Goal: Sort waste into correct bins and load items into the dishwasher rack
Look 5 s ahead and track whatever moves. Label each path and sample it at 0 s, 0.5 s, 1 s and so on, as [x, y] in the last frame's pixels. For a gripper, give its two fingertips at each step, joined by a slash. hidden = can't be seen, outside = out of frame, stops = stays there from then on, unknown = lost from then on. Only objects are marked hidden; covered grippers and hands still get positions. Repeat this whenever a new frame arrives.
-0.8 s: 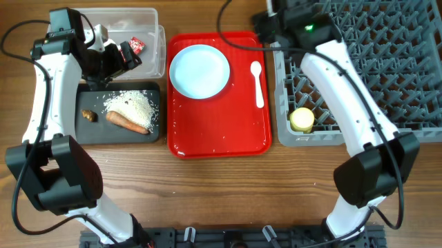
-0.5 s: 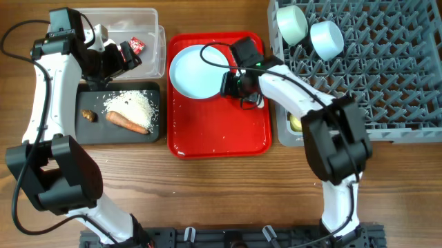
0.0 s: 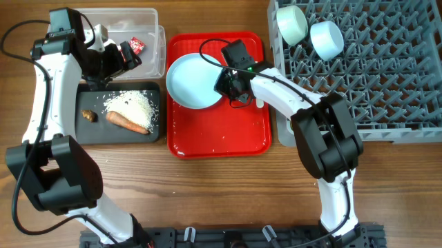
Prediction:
light blue plate: [195, 81] hidden hidden [321, 77] [324, 76] stops
white plastic spoon: [258, 83] [258, 83] [258, 83] [258, 83] [258, 83] [258, 83] [256, 84] [254, 85] [253, 81] [253, 73] [393, 112]
robot's right gripper: [224, 91]/[224, 91] [319, 27]/[319, 27] [362, 53]/[362, 53] [341, 60]/[347, 58] [226, 46]/[256, 31] [227, 43]/[259, 40] [236, 68]/[262, 67] [243, 71]/[256, 69] [248, 71]/[250, 71] [245, 67]/[246, 66] [413, 85]/[414, 87]

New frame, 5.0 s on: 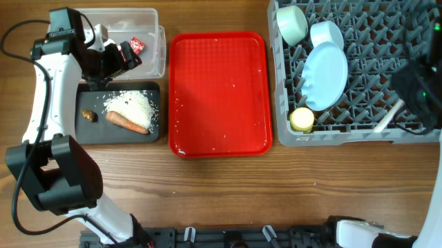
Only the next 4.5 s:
white plastic spoon: [393, 112] [344, 110] [340, 122] [336, 132] stops
robot's left gripper: [114, 77]/[141, 63] [114, 77]/[141, 62] [114, 77]/[141, 62] [114, 77]/[141, 62] [113, 77]/[141, 62] [113, 77]/[141, 62] [117, 46]/[155, 58] [115, 133]/[150, 132] [111, 132]/[147, 130] [111, 132]/[147, 130]
robot's right gripper: [413, 85]/[414, 87] [370, 108]/[370, 110] [369, 114]/[373, 130] [354, 109]/[398, 118] [321, 123]/[358, 122] stops

